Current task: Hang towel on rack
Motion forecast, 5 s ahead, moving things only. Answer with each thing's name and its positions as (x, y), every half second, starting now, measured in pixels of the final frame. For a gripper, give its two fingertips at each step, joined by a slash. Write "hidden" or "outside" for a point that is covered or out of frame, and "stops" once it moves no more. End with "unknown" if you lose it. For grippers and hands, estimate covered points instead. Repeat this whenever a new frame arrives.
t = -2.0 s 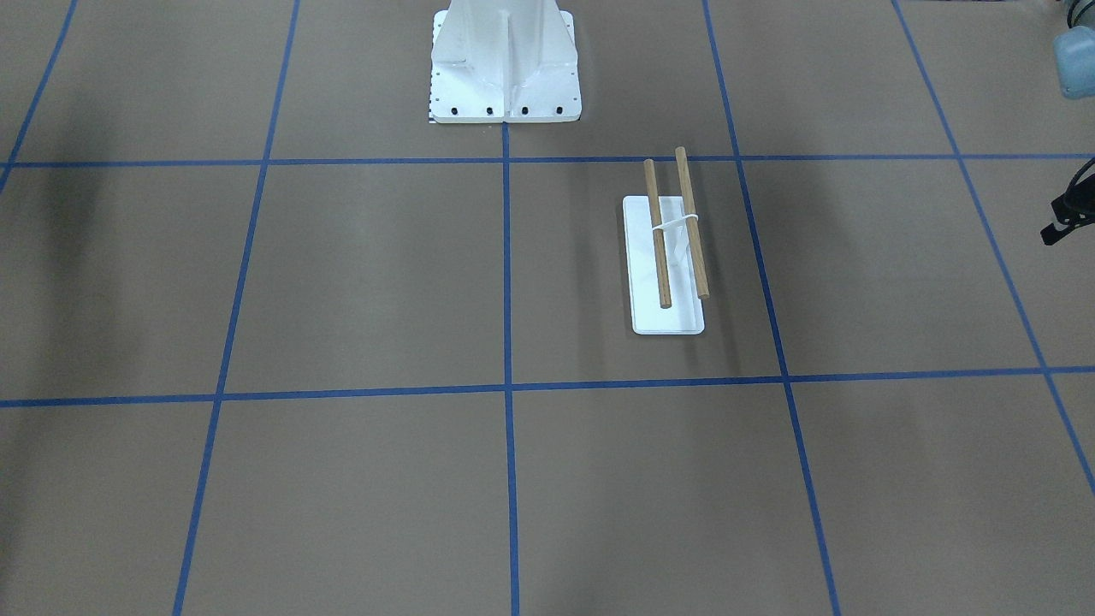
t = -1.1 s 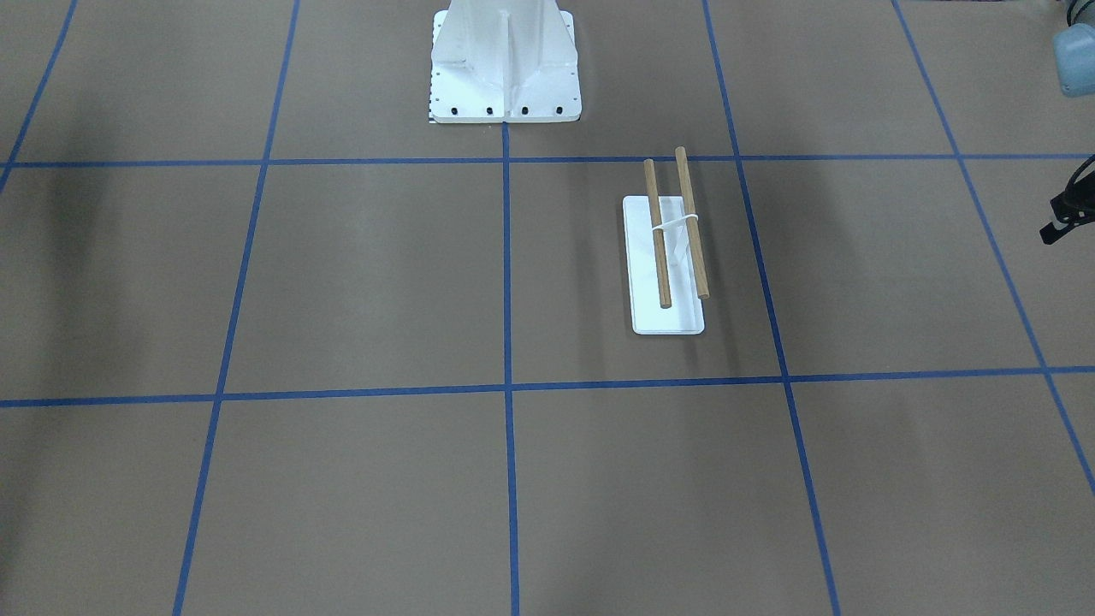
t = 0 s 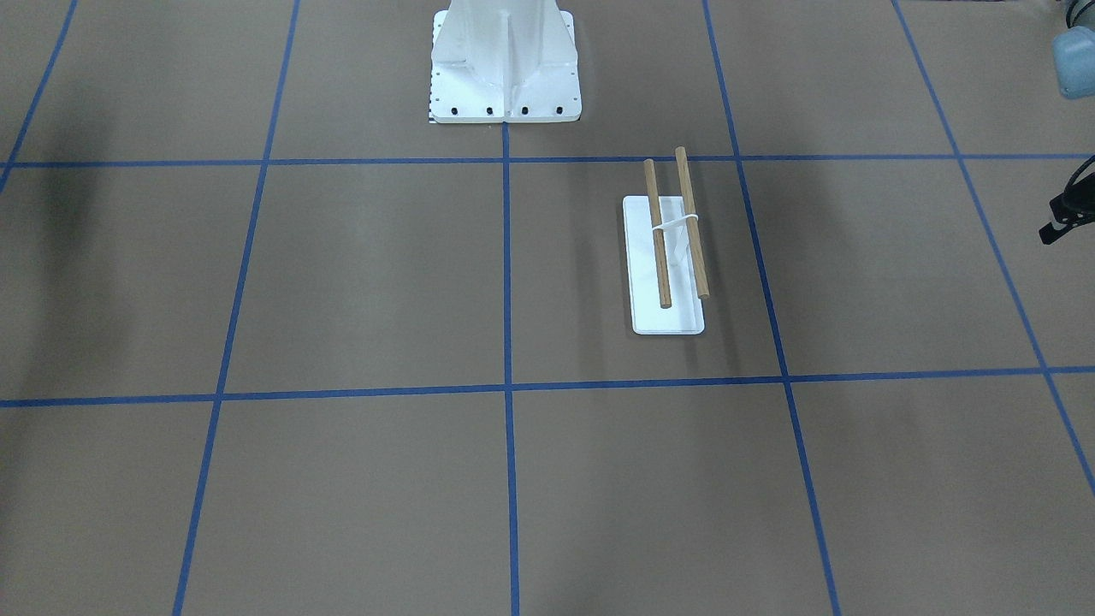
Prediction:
robot's left gripper: outside/(1043, 239) outside/(1044, 240) outside/(1044, 241) outside/(1044, 241) outside/(1044, 240) outside/(1045, 239) outside/(1045, 239) outside/(1045, 239) outside/(1040, 241) (1071, 265)/(1020, 262) (993, 302)/(959, 308)
robot's right gripper: outside outside outside outside outside outside outside outside outside outside (99, 356)/(97, 354)

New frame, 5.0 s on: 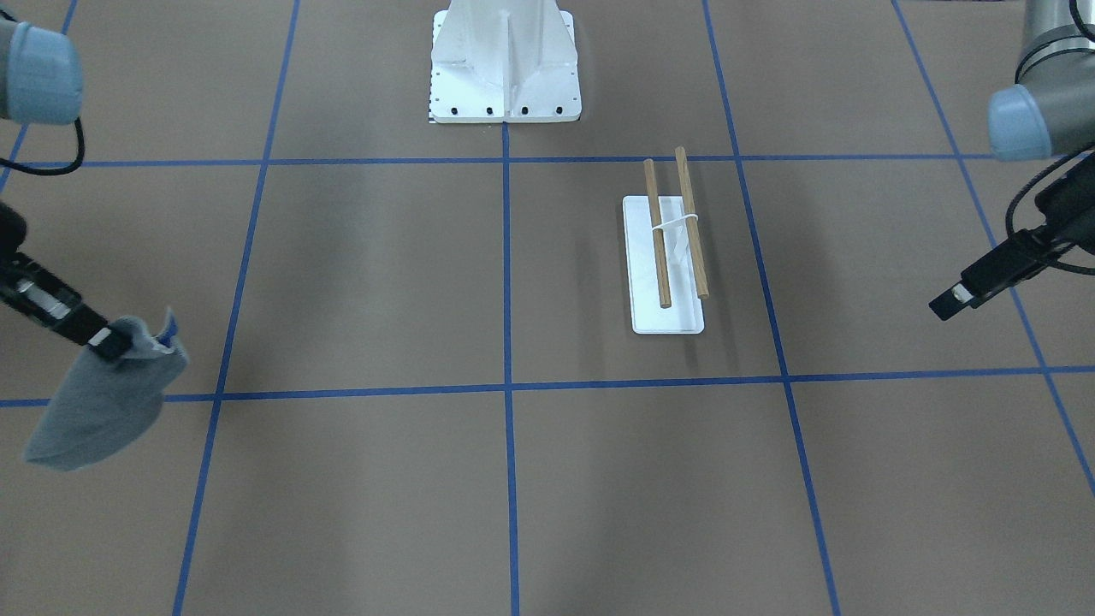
grey towel: (106, 395) (244, 346) (328, 320) (406, 297) (479, 275) (497, 268) (515, 260) (534, 253) (534, 251) (540, 252) (550, 255)
robot's left gripper: (983, 303)/(950, 310) (849, 296)/(825, 311) (749, 281)/(745, 300) (678, 257)/(686, 282) (614, 223)/(627, 251) (592, 215)/(606, 242) (582, 209)/(595, 236) (578, 209)/(590, 233) (576, 222)/(580, 229) stops
robot's right gripper: (120, 352)/(118, 350) (309, 286)/(306, 285) (416, 245)/(412, 244) (487, 229)/(483, 229) (519, 223)/(516, 222) (543, 215)/(540, 215) (558, 208)/(555, 208) (561, 207)/(557, 207) (561, 205)/(557, 206) (559, 208)/(551, 208) (538, 186)/(490, 192)

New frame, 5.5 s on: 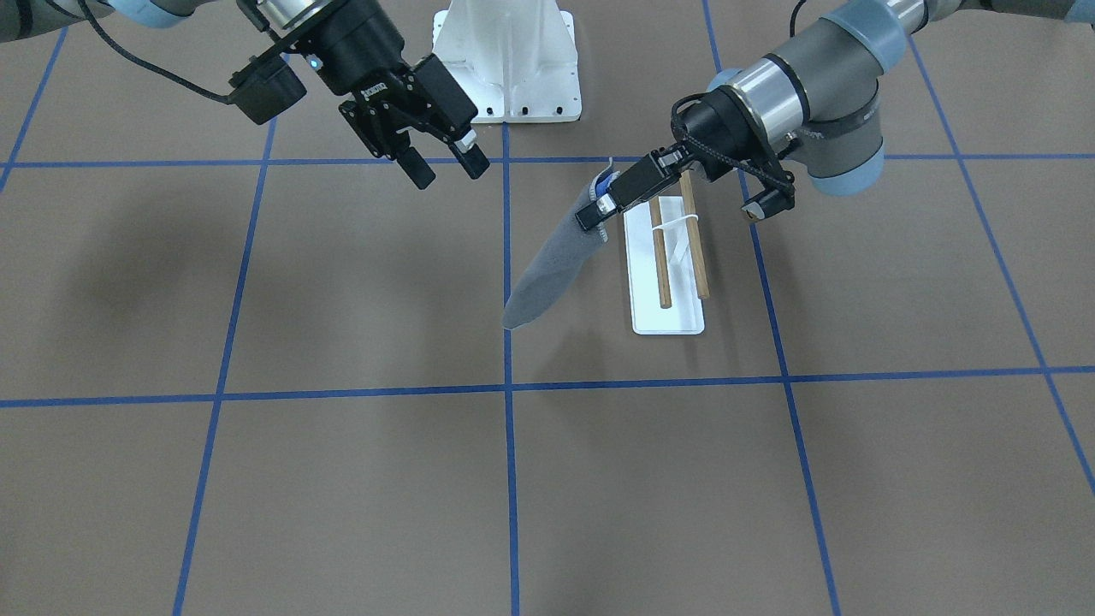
grey towel: (559, 258) (597, 241) (635, 224) (665, 221) (686, 233) (699, 243) (687, 248) (675, 254) (668, 257) stops
robot's left gripper: (579, 220)/(579, 220) (581, 193)/(580, 192) (662, 174)/(661, 173) (701, 182)/(700, 181) (739, 207)/(738, 206) (774, 236)/(773, 236) (782, 246)/(780, 245) (804, 254)/(786, 245) (858, 261)/(828, 247) (1012, 300)/(953, 290) outside/(1051, 279)
robot's right gripper: (467, 183)/(419, 192) (394, 209)/(349, 212) (334, 237)/(292, 233) (271, 265)/(227, 258) (206, 282)/(155, 273) (155, 283)/(99, 275) (144, 290)/(89, 280) (136, 290)/(81, 279) (101, 300)/(42, 290) (8, 308)/outside outside

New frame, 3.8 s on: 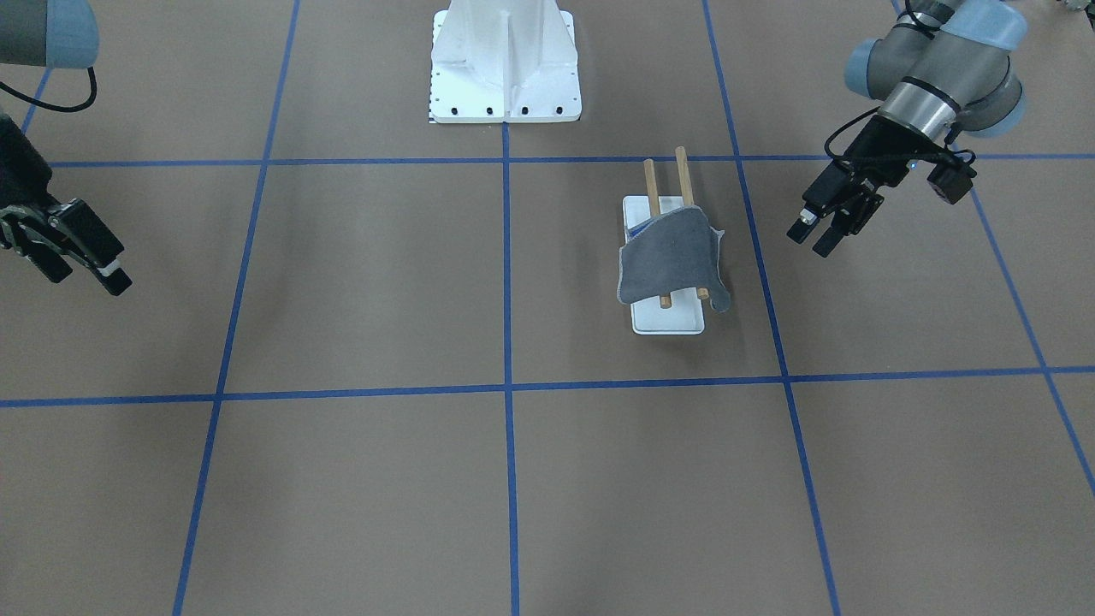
robot's left gripper: (823, 254)/(799, 240) (938, 284)/(894, 272) (1090, 301)/(1016, 293) outside/(1054, 249) outside/(1040, 215) outside/(1046, 206) outside/(1048, 208) outside/(1040, 208) stops
robot's right gripper: (127, 294)/(72, 283) (49, 306)/outside outside outside outside outside outside outside outside outside outside

